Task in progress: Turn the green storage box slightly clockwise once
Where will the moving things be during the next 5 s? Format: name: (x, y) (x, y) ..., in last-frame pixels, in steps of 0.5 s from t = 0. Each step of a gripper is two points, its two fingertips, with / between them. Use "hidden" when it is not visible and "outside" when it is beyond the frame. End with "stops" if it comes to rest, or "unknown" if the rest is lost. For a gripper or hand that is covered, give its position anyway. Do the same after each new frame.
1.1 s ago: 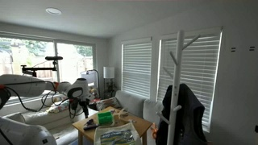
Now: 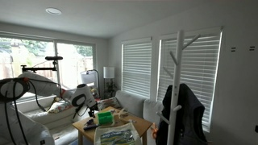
green storage box: (105, 118) (105, 118) (105, 118) (102, 110) (104, 105) (104, 111) (103, 111) (103, 111) (104, 111) stops
gripper: (95, 117)/(97, 110) (96, 121)/(101, 114) (96, 123)/(99, 120) (100, 118)/(101, 118) (103, 110)/(103, 110) (107, 117)/(107, 116) (106, 116)/(106, 116) (107, 116)/(107, 116) (111, 114)/(111, 114) (111, 116)/(111, 116) (111, 113)/(111, 110)

